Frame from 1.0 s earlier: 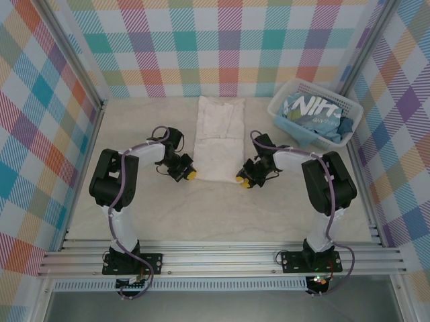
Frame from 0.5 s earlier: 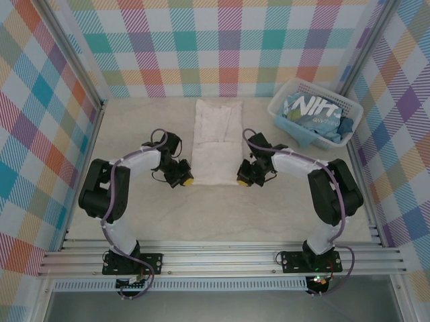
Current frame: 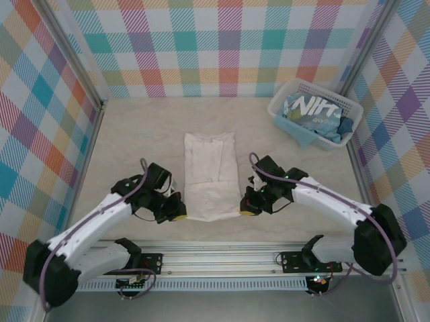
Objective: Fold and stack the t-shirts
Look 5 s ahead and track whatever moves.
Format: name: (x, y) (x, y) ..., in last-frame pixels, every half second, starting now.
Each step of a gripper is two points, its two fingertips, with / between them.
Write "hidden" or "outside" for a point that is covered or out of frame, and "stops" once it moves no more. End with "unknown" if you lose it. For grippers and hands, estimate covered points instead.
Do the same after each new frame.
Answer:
white t-shirt: (212, 178) (209, 179) (208, 175) (208, 172) (208, 172) (208, 171) (208, 172) (210, 172) (206, 169) (175, 149) (132, 133)
robot's left gripper: (185, 215)/(185, 215) (182, 193)/(182, 193) (176, 162)/(176, 162) (180, 153)/(186, 146) (186, 160)/(190, 156) (190, 168)/(194, 166) (187, 163)/(193, 157) (213, 199)/(217, 186) (217, 193)/(219, 185) (183, 171)/(182, 166) (145, 141)/(145, 138)
robot's right gripper: (241, 212)/(241, 212) (237, 188)/(237, 188) (230, 152)/(230, 152) (225, 138)/(231, 144) (219, 166)/(221, 167) (227, 187)/(229, 188) (228, 177)/(234, 181) (221, 156)/(226, 159) (214, 157)/(218, 161) (242, 117)/(248, 122) (256, 151)/(262, 156)

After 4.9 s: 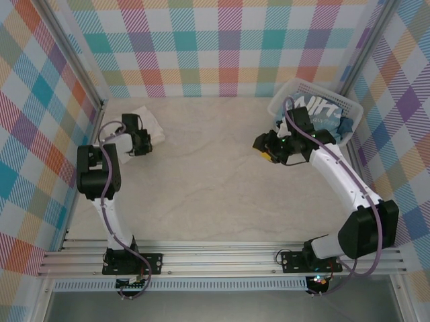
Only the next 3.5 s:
white t-shirt: (133, 135) (130, 125) (130, 123) stops
robot's left gripper: (150, 146)/(149, 143) (135, 145)/(136, 142) (134, 139)/(136, 135) (123, 132)/(131, 110) (112, 156)/(129, 136) (105, 184)/(128, 171) (123, 165)/(145, 158) (130, 165)/(153, 161)
robot's right gripper: (254, 147)/(261, 153) (257, 150)/(264, 156) (256, 151)/(262, 157) (252, 146)/(266, 158) (280, 146)/(304, 157) (288, 170)/(314, 175) (287, 161)/(311, 163) (288, 154)/(310, 156)

